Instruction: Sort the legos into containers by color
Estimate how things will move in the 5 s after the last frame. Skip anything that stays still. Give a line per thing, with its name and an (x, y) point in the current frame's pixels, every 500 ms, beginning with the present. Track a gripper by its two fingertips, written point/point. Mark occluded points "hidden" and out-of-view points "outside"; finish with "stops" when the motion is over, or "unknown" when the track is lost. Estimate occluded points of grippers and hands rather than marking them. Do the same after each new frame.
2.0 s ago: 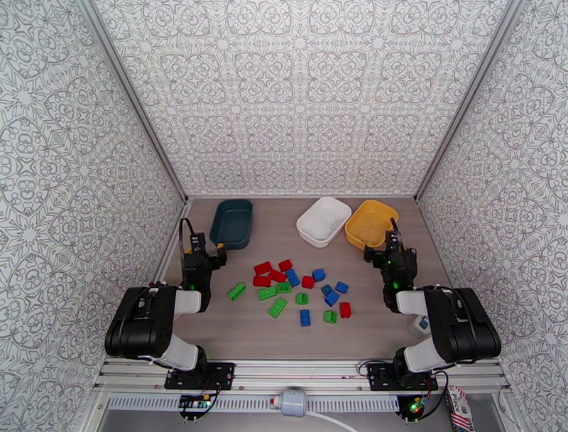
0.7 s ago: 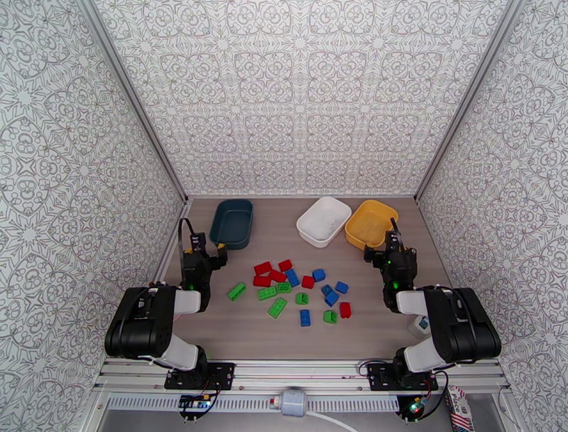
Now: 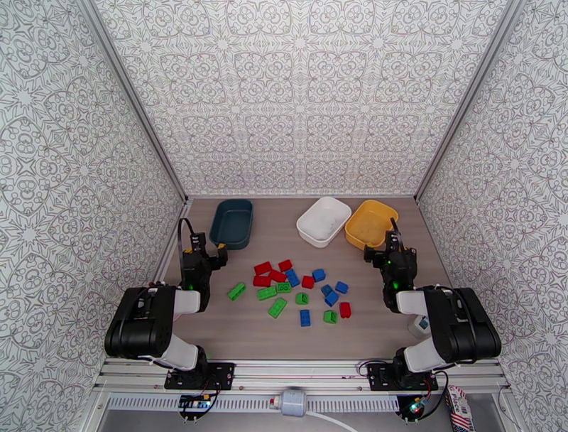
red lego brick: (345, 310) (345, 310) (345, 310) (345, 310) (345, 310) (345, 310) (344, 311) (346, 308) (354, 269) (371, 229) (368, 236)
left gripper: (186, 252)/(223, 244) (177, 240)/(213, 236) (202, 251)/(233, 247) (261, 285)/(284, 280) (277, 287)/(299, 282) (274, 283)/(297, 279) (275, 282)/(298, 278) (284, 277)/(307, 273) (294, 252)/(318, 247) (313, 236)/(337, 231) (291, 241)/(316, 236)
right gripper: (369, 246)/(406, 250) (378, 241)/(413, 245) (375, 249)/(406, 254) (356, 288)/(381, 294) (345, 310)/(369, 314) (338, 310)/(360, 313) (338, 310)/(353, 312) (341, 308)/(353, 309) (349, 267)/(360, 271) (367, 226)/(377, 232) (367, 220)/(381, 230)

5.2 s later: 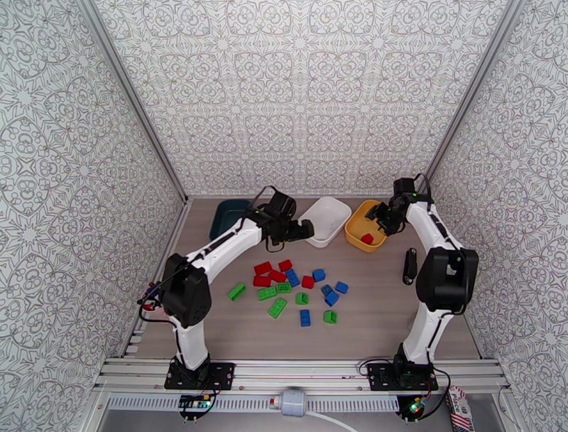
red lego brick: (308, 282) (308, 282) (308, 282) (308, 282) (308, 281) (309, 279) (350, 244) (352, 239) (354, 234) stops
left gripper: (282, 243)/(307, 237) (260, 266)/(285, 260) (256, 273)/(280, 265) (252, 279)/(275, 271) (249, 284)/(272, 274) (253, 281)/(275, 271) (287, 254)/(311, 248) (275, 256)/(299, 250) (264, 258)/(288, 252) (250, 263)/(274, 256) (229, 283)/(252, 272)
right gripper: (367, 218)/(382, 229) (325, 251)/(344, 255) (315, 262)/(335, 265) (306, 273)/(325, 275) (300, 281)/(318, 282) (303, 279)/(316, 280) (343, 242)/(356, 245) (346, 235)/(361, 240) (348, 229)/(365, 235) (339, 230)/(359, 234) (288, 257)/(308, 254)

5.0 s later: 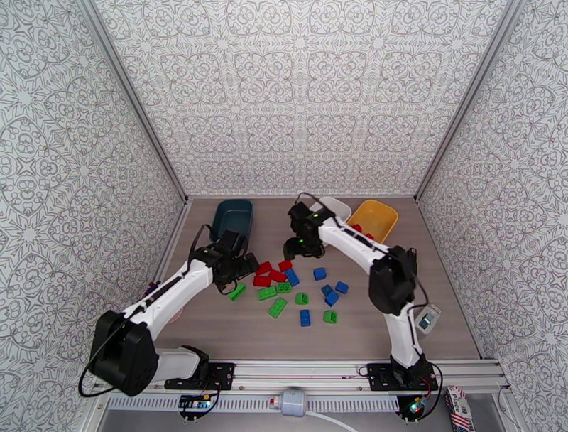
red lego brick: (285, 265) (285, 265) (285, 265) (287, 265) (309, 250) (335, 232) hidden hidden hidden hidden (376, 228)
left gripper: (230, 282)/(253, 271) (225, 294)/(248, 281) (225, 299)/(249, 285) (227, 299)/(250, 285) (252, 276)/(275, 264) (281, 248)/(305, 240) (276, 249)/(300, 243) (272, 250)/(296, 246) (267, 252)/(292, 249) (259, 261)/(284, 256) (251, 271)/(276, 263)
right gripper: (289, 257)/(310, 254) (274, 262)/(295, 258) (275, 265)/(295, 261) (279, 267)/(295, 262) (303, 251)/(316, 249) (331, 231)/(344, 233) (341, 228)/(356, 232) (351, 225)/(367, 232) (356, 224)/(374, 233) (334, 240)/(353, 245) (311, 256)/(332, 258)

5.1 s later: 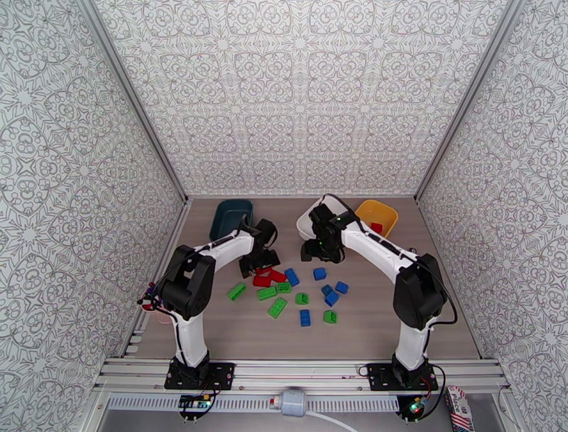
long red lego brick: (263, 268) (264, 268) (265, 268) (268, 266) (283, 255) (299, 244) (308, 248) (311, 250) (311, 250) (337, 238) (360, 227)
left gripper: (249, 273)/(274, 265) (254, 271)/(273, 266) (256, 271)/(274, 265) (259, 268)/(277, 264) (275, 254)/(292, 257) (291, 240)/(307, 249) (301, 242)/(316, 254) (303, 244)/(319, 257) (300, 242)/(321, 260) (268, 242)/(293, 248) (243, 252)/(268, 246)
right gripper: (307, 259)/(328, 260) (309, 259)/(329, 261) (311, 259)/(331, 261) (313, 256)/(333, 259) (315, 245)/(333, 252) (318, 234)/(334, 244) (310, 237)/(325, 247) (306, 244)/(316, 253) (306, 246)/(314, 254) (334, 233)/(342, 240) (362, 218)/(373, 226)

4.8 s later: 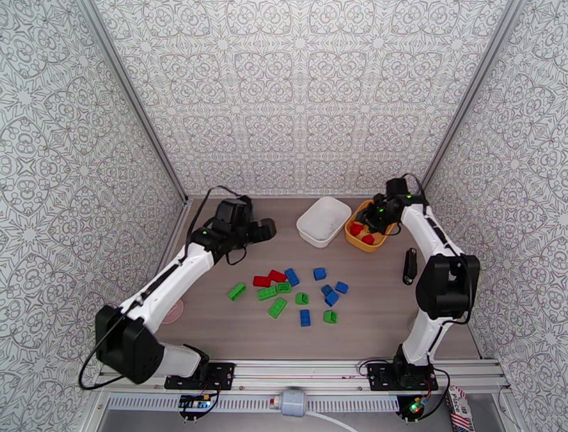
long red lego brick: (262, 281) (262, 281) (262, 281) (262, 281) (262, 281) (262, 281) (262, 281) hidden (296, 245) (303, 249) (304, 251)
left gripper: (243, 243)/(269, 237) (242, 267)/(266, 260) (248, 283)/(272, 279) (248, 284)/(272, 284) (251, 283)/(272, 280) (252, 284)/(272, 281) (253, 279)/(273, 278) (265, 261)/(284, 264) (288, 241)/(304, 252) (295, 244)/(311, 257) (294, 244)/(313, 260)
right gripper: (358, 222)/(366, 229) (368, 212)/(383, 222) (366, 219)/(382, 228) (330, 250)/(350, 260) (330, 250)/(350, 260) (329, 250)/(349, 260) (329, 252)/(348, 261) (322, 245)/(340, 255) (311, 234)/(326, 246) (302, 240)/(314, 251) (300, 245)/(309, 254)

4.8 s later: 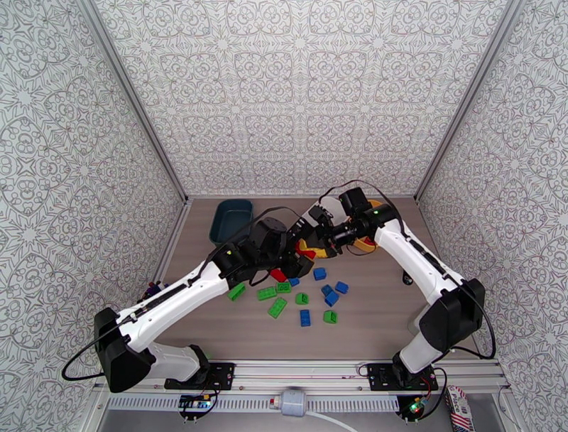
long red lego brick: (304, 251) (304, 251) (336, 240) (363, 233) (366, 234) (366, 235) (366, 235) (366, 235) (366, 235) hidden hidden
long red lego brick: (278, 276) (278, 276) (278, 276) (278, 276) (278, 276) (278, 276) (278, 276) (277, 276) (278, 269) (287, 260) (297, 255)
left gripper: (296, 245)/(311, 259) (292, 243)/(314, 261) (261, 245)/(287, 251) (243, 261)/(268, 256) (251, 276)/(274, 269) (259, 277)/(281, 269) (264, 280)/(284, 270) (269, 279)/(283, 272) (272, 271)/(283, 266) (281, 262)/(290, 255) (290, 257)/(298, 247)
right gripper: (300, 244)/(310, 254) (300, 246)/(308, 254) (334, 236)/(342, 243) (364, 219)/(376, 228) (371, 213)/(387, 224) (365, 228)/(382, 238) (357, 249)/(376, 257) (357, 254)/(376, 263) (343, 256)/(361, 267) (319, 254)/(335, 264) (302, 251)/(316, 259)

